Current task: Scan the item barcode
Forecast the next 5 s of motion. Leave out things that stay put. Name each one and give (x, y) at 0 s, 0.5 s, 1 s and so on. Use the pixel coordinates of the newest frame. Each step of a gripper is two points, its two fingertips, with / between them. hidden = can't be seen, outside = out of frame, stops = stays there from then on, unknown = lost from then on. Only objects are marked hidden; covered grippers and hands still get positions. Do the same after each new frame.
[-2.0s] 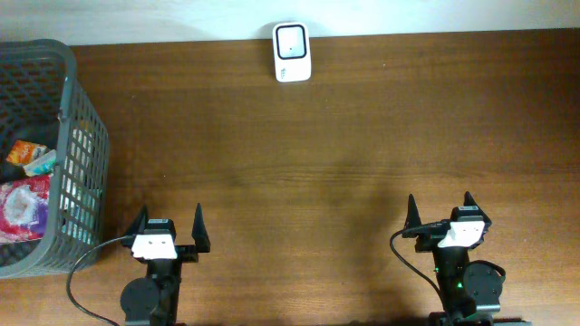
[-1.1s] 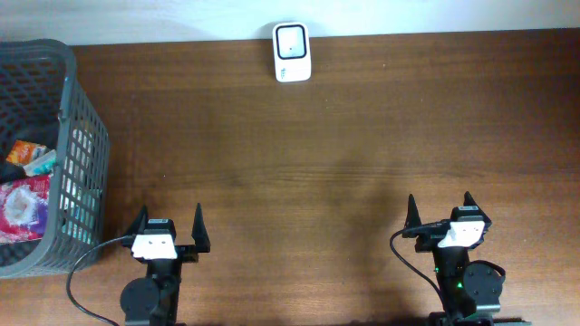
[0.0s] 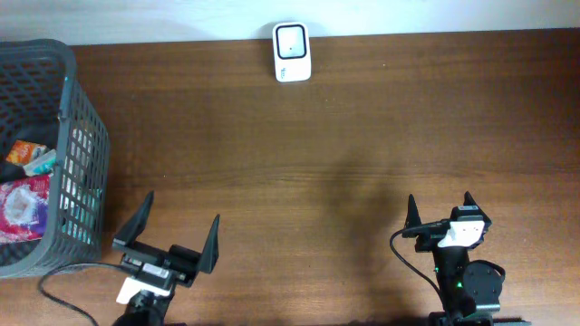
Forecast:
red and purple packet: (20, 209) (20, 209) (20, 209) (20, 209) (20, 209) (20, 209) (16, 182) (5, 101) (200, 104) (324, 149) (324, 148)
robot's left gripper: (152, 191)/(212, 211) (179, 119)/(230, 155) (151, 80)/(203, 87) (145, 79)/(198, 86) (0, 86)/(52, 58) outside/(22, 162) (45, 202)/(51, 195) outside (273, 56)/(273, 56) (308, 128)/(345, 144) outside/(42, 72)

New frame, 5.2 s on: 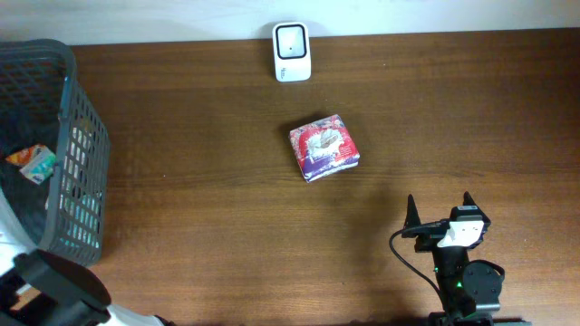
red and purple packet: (324, 148) (324, 148) (324, 148) (324, 148) (324, 148) (341, 154) (377, 166) stops
white tube with gold cap: hidden hidden hidden (93, 99) (242, 110) (299, 149) (326, 159) (330, 163) stops
robot's left gripper: outside/(29, 131) (49, 171)/(83, 167) (75, 177)/(84, 176) outside (277, 151)/(280, 150) (327, 162)/(330, 163) (324, 167)/(342, 165) (137, 96)/(190, 74) outside/(23, 117) (60, 229)/(96, 198) (33, 174)/(35, 173)

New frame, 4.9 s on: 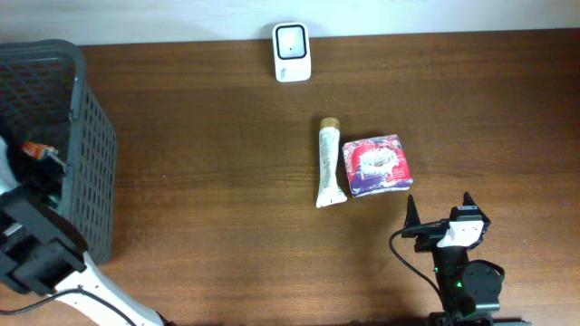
teal soft pouch: hidden (80, 68) (245, 136) (291, 152) stops
small teal tissue pack: hidden (45, 170) (45, 170) (45, 170) (45, 170) (45, 170) (46, 152) (47, 121) (48, 90) (173, 111) (298, 151)
robot's left gripper: (77, 211)/(77, 210) (64, 47)/(66, 46) (271, 140)/(275, 137) (194, 71)/(247, 59) outside outside/(3, 119) (17, 165)/(52, 139) (56, 168)/(78, 171) (33, 100)/(35, 100) (124, 58)/(125, 58) (300, 149)/(302, 149)

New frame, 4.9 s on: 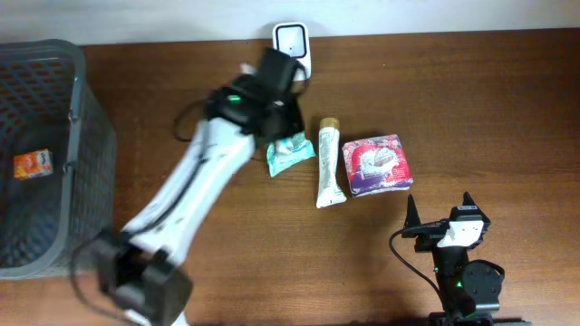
small teal tissue pack: (288, 136) (311, 174) stops
robot's left gripper: (277, 119)/(279, 118) (284, 120)/(329, 120) outside/(2, 67) outside/(25, 121) (31, 173)/(46, 134) (34, 176)/(46, 143) (45, 177)/(68, 148) (32, 159)/(48, 132) outside/(16, 109) outside/(18, 108) (33, 146)/(61, 146)

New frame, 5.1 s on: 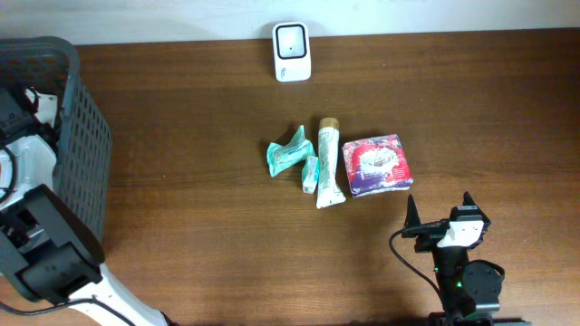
red and purple packet: (377, 166) (377, 166) (377, 166) (377, 166) (377, 166) (377, 166) (377, 166) (375, 166) (368, 169) (406, 158) (405, 174)
small orange pack: hidden hidden hidden (249, 109) (278, 182) (286, 187) (286, 187) (286, 187) (286, 187) (282, 187) (281, 187)
robot's left gripper: (28, 142)/(57, 143) (35, 156)/(57, 156) outside (276, 132)/(276, 132) (265, 158)/(308, 160) (180, 125)/(228, 113) stops
robot's right gripper: (412, 197)/(459, 195) (412, 197)/(459, 195) (411, 197)/(459, 195) (412, 197)/(459, 195) (412, 197)/(459, 195) (370, 222)/(405, 194) (407, 127)/(462, 99) (421, 119)/(466, 126) (384, 166)/(397, 168) (422, 135)/(422, 135) (324, 150)/(358, 143)

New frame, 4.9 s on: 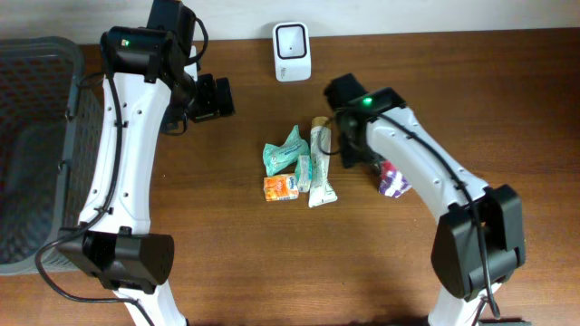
red and purple packet: (396, 172) (442, 181) (430, 178) (409, 177) (376, 171) (359, 168) (342, 167) (293, 66) (318, 87) (416, 167) (368, 164)
white tube with gold cap: (321, 162) (321, 162) (321, 162) (321, 162) (321, 162) (321, 162) (304, 164) stops
teal soft pouch: (285, 153) (285, 153) (285, 153) (285, 153) (285, 153) (285, 153) (272, 153) stops
small teal tissue pack: (304, 173) (304, 173) (304, 173) (304, 173) (304, 173) (304, 173) (287, 174) stops
small orange pack: (281, 187) (281, 187) (281, 187) (281, 187) (281, 187) (281, 187) (265, 190) stops
robot's right gripper: (360, 159)/(390, 154) (448, 130)/(486, 140) (439, 183)/(441, 184) (439, 161)/(439, 161) (311, 139)/(353, 133) (377, 156)/(398, 166) (356, 155)/(356, 155) (311, 55)/(311, 55) (335, 78)/(335, 78) (424, 152)/(434, 151) (409, 119)/(452, 129)

